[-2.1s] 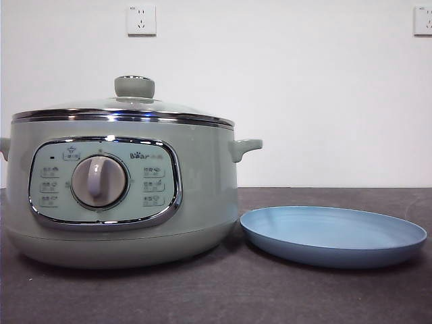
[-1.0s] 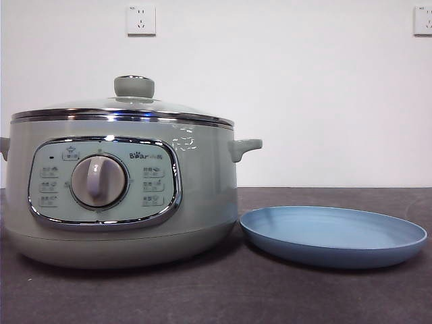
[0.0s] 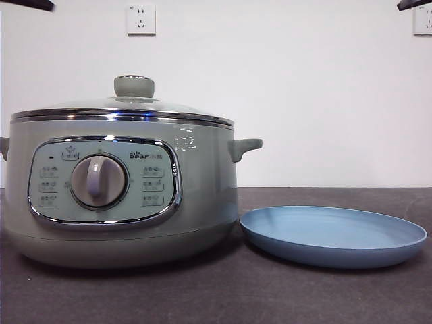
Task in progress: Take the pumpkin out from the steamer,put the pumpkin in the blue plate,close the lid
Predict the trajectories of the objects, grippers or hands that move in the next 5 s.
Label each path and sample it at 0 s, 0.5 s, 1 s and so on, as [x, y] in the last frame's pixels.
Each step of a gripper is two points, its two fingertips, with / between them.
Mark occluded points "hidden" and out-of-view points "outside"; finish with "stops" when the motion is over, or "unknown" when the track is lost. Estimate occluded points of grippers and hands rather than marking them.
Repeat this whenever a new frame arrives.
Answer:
glass lid with knob: [124, 106] [124, 106] [124, 106] [124, 106] [117, 93] hidden hidden hidden hidden hidden hidden
left gripper: [53, 8]/[57, 0] [101, 50]/[138, 26] [120, 76]/[160, 60] [123, 93]/[156, 89] [116, 75]/[149, 72] outside outside outside outside outside outside
right gripper: [398, 5]/[400, 8] [404, 11]/[406, 15] [404, 12]/[406, 16] [404, 13]/[406, 16] [352, 9]/[361, 27] [223, 8]/[253, 55] [118, 63]/[179, 95] [103, 150]/[163, 156] [104, 181]/[159, 182] [111, 180]/[155, 179] [145, 80]/[197, 82]

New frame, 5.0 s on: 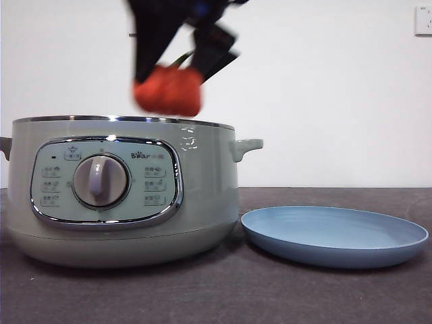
glass lid with knob: hidden hidden hidden hidden hidden hidden hidden hidden [76, 21] [106, 73] [123, 98]
small orange pumpkin: [168, 88] [293, 60] [346, 98] [330, 181] [337, 208] [339, 218] stops
left gripper: outside outside outside outside outside outside outside outside outside [102, 56]/[138, 54] [123, 85]/[156, 83]
right gripper: [139, 82]/[191, 84] [264, 52]/[318, 51] [313, 93]/[374, 92] [297, 176]/[356, 174] [304, 205]/[362, 200] [305, 216]/[363, 209] [302, 202]/[368, 200] [304, 116]/[368, 125] [344, 30]/[389, 49] [395, 7]/[405, 18] [404, 13]/[406, 17]

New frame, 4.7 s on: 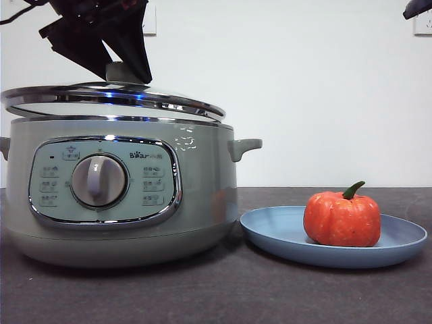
glass lid with knob: [114, 97] [128, 99] [125, 104] stops
left gripper: [115, 84]/[149, 82] [127, 87]/[160, 84] [125, 94]/[157, 91] [124, 95]/[157, 92] [123, 95]/[155, 93] [120, 96]/[162, 89] [90, 38]/[124, 32] outside outside outside outside
right gripper: [404, 13]/[406, 17] [404, 13]/[406, 17] [404, 13]/[406, 17] [404, 13]/[406, 17] [404, 13]/[406, 17] [404, 13]/[406, 17] [380, 10]/[396, 16] outside outside outside outside

